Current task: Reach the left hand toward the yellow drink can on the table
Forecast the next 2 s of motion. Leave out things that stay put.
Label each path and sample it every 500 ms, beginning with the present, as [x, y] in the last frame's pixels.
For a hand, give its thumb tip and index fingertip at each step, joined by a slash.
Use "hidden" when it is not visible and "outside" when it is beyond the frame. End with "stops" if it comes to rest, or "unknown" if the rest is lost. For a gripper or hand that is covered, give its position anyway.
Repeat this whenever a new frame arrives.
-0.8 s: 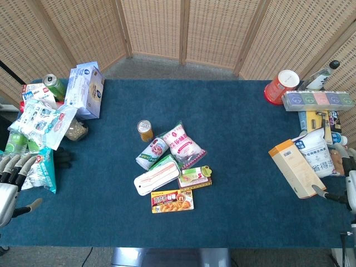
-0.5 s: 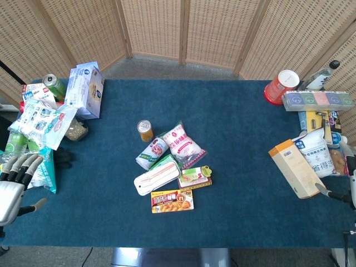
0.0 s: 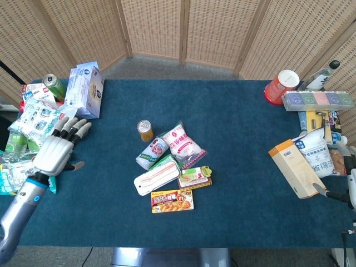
left hand: [83, 163]/[91, 123] [125, 140]/[136, 105] [143, 142]/[155, 110] [151, 141]/[156, 127] [150, 131]/[153, 123]

